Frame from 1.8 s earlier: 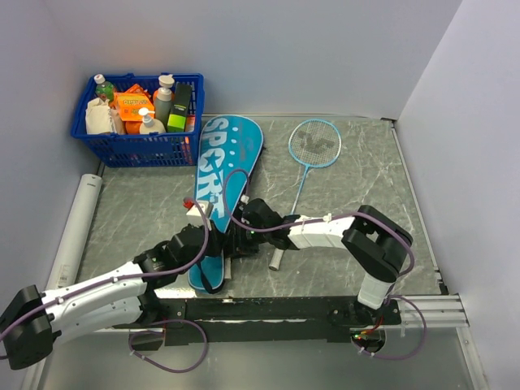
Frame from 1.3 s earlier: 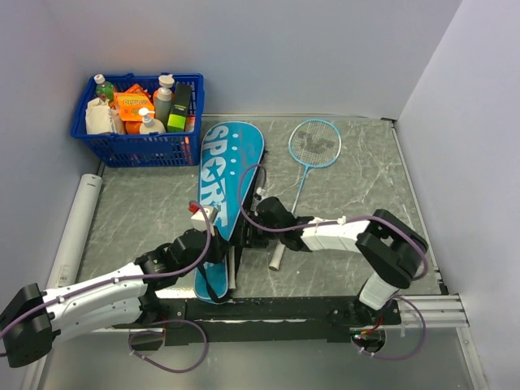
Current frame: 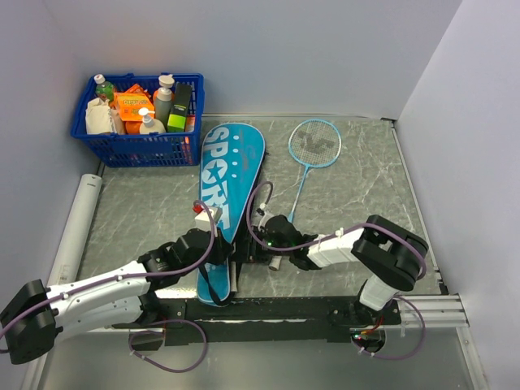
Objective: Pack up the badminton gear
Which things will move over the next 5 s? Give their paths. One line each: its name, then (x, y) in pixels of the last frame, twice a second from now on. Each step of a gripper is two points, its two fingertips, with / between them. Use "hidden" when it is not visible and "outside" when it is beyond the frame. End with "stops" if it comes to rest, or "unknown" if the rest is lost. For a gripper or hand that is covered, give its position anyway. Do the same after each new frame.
light blue badminton racket: (303, 185) (303, 185) (303, 185) (303, 185) (303, 185) (303, 185) (303, 185) (303, 185) (311, 188) (311, 204) (302, 239)
robot's left gripper: (232, 247)/(232, 247) (232, 246)/(232, 246) (229, 246)/(230, 246) (228, 244)/(228, 244) (227, 243)/(227, 243) (227, 243)/(228, 243) (230, 243)/(230, 243) (230, 245)/(230, 245) (230, 245)/(230, 245) (230, 237)/(230, 237) (228, 223)/(228, 223)
robot's right gripper: (231, 258)/(234, 259) (228, 263)/(231, 264) (219, 264)/(222, 264) (222, 261)/(230, 261) (266, 230)/(278, 232) (292, 185)/(304, 189) (299, 183)/(311, 188) (299, 191)/(304, 193) (305, 195)/(305, 195) (309, 202)/(309, 202) (302, 248)/(302, 248)

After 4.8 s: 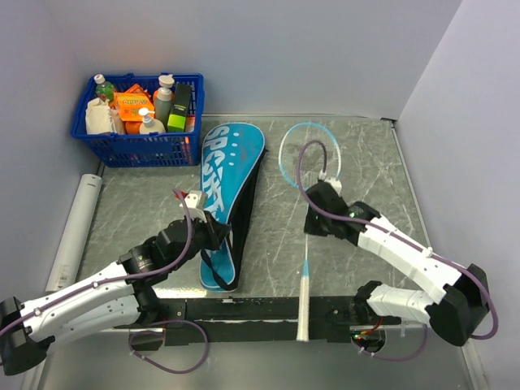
light blue badminton racket: (308, 219) (292, 254) (271, 256) (251, 239) (239, 209) (238, 205) (238, 205) (238, 205) (235, 206) (231, 206) (230, 206)
robot's left gripper: (229, 226)/(229, 226) (229, 224)/(229, 224) (229, 224)/(229, 224) (229, 234)/(229, 234) (230, 243)/(230, 243) (232, 244)/(232, 244) (234, 245)/(234, 245) (235, 245)/(235, 245) (235, 244)/(235, 244) (231, 247)/(231, 247) (206, 241)/(225, 240)
robot's right gripper: (307, 228)/(307, 228) (297, 262)/(297, 262) (273, 261)/(273, 261) (251, 234)/(251, 234) (240, 209)/(240, 209) (243, 209)/(253, 210) (263, 244)/(274, 243) (248, 263)/(257, 263) (240, 271)/(245, 270) (229, 268)/(233, 268) (226, 265)/(229, 265)

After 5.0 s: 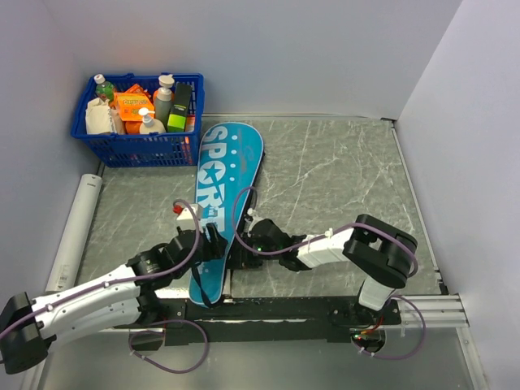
blue SPORT racket bag: (226, 205) (224, 204) (223, 204) (224, 203) (225, 202) (240, 204) (261, 206) (258, 206) (248, 206) (237, 206) (237, 207)
robot's left gripper: (209, 241)/(226, 241) (186, 245)/(187, 244) (177, 248)/(177, 248) (195, 246)/(195, 246) (200, 247)/(200, 247) (217, 249)/(217, 249) (238, 256)/(238, 256) (237, 273)/(238, 272) (234, 288)/(235, 288) (232, 289)/(232, 289) (217, 292)/(217, 292)
robot's right gripper: (227, 266)/(230, 266) (224, 264)/(227, 264) (223, 263)/(226, 263) (222, 262)/(224, 262) (217, 261)/(219, 262) (234, 263)/(236, 263) (258, 260)/(261, 260) (258, 259)/(262, 259) (253, 258)/(256, 259) (246, 259)/(251, 260) (265, 243)/(278, 244)

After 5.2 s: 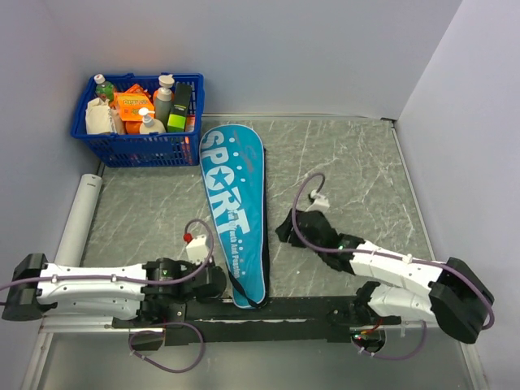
blue SPORT racket bag: (237, 207) (237, 207) (237, 207) (241, 208) (253, 208) (272, 202) (278, 194) stops
robot's left gripper: (221, 284)/(222, 284) (258, 245)/(261, 245) (263, 249)/(264, 249) (263, 251)/(264, 251) (263, 255)/(264, 255) (249, 242)/(250, 241) (226, 217)/(227, 217) (224, 216)/(224, 215) (226, 221)/(229, 220) (227, 224)/(231, 223) (227, 225)/(231, 225)
robot's right gripper: (277, 230)/(290, 232) (269, 180)/(283, 183) (264, 172)/(276, 176) (258, 174)/(264, 177) (278, 179)/(278, 179) (314, 197)/(314, 197) (308, 215)/(318, 226) (336, 214)/(349, 225) (343, 219)/(348, 224) (342, 216)/(346, 220) (343, 215)/(347, 218)

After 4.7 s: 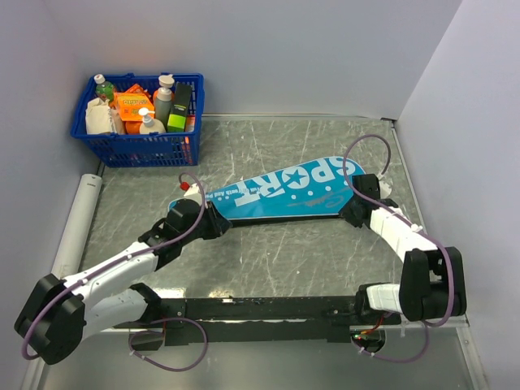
blue SPORT racket bag: (276, 192) (276, 192) (276, 192) (276, 192) (276, 190) (277, 185) (279, 180) stops
robot's left gripper: (227, 224)/(231, 224) (227, 225)/(231, 225) (227, 226)/(231, 225) (221, 220)/(224, 219) (206, 211)/(209, 210) (212, 208)/(213, 208) (216, 206)/(217, 206) stops
robot's right gripper: (343, 215)/(347, 218) (343, 214)/(347, 217) (343, 215)/(345, 217) (343, 216)/(343, 216) (342, 215)/(342, 215) (339, 212)/(339, 212) (298, 204)/(298, 204) (315, 196)/(322, 201) (326, 205)/(333, 209) (326, 209)/(333, 212) (325, 204)/(333, 207)

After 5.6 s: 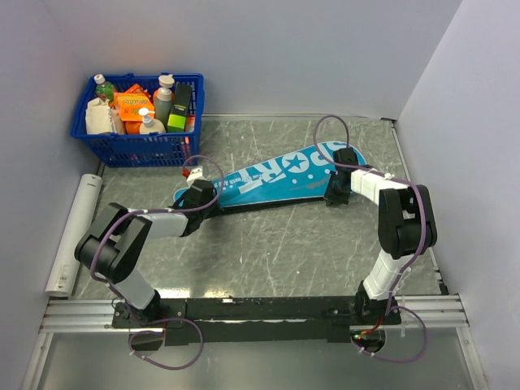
blue SPORT racket bag: (279, 178) (278, 177) (277, 175) (281, 177) (289, 187) (295, 193) (297, 195) (298, 197) (299, 199) (304, 203) (309, 207)
robot's left gripper: (218, 206)/(219, 206) (218, 206)/(219, 206) (219, 206)/(220, 205) (221, 211)/(223, 211) (208, 205)/(218, 202) (198, 236)/(211, 232) (206, 241)/(211, 239) (210, 243)/(211, 243) (208, 245)/(208, 245) (209, 247)/(209, 247) (212, 248)/(212, 248)
robot's right gripper: (329, 204)/(329, 204) (308, 201)/(308, 201) (261, 205)/(261, 205) (241, 217)/(241, 217) (262, 230)/(262, 230) (278, 239)/(278, 239) (275, 242)/(275, 242) (247, 253)/(247, 253) (222, 271)/(222, 271) (209, 274)/(209, 274) (205, 269)/(216, 268)

